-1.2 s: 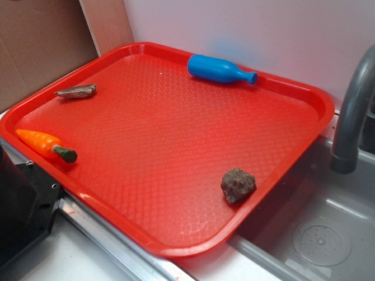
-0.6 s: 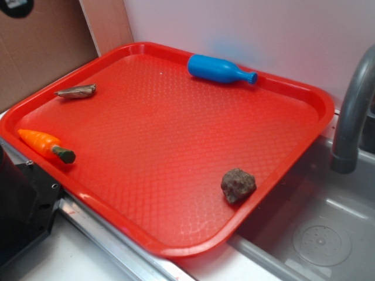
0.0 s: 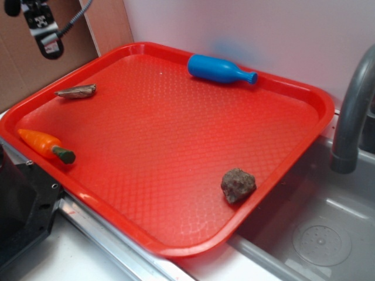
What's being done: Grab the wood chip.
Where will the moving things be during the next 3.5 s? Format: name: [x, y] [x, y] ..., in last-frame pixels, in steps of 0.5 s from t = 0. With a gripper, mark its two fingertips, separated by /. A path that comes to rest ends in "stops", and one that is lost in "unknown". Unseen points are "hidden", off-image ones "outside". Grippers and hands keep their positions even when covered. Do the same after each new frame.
brown wood chip: [77, 92] [77, 92] [77, 92] [77, 92] [82, 88] [82, 88] [75, 51] [69, 14]
robot's right gripper: [46, 35]/[56, 54] [61, 68]/[63, 86] [76, 84]/[75, 104] [77, 85]/[76, 108] [84, 90]/[83, 104] [88, 93]/[87, 104] [87, 67]/[91, 79] [83, 11]/[100, 15]

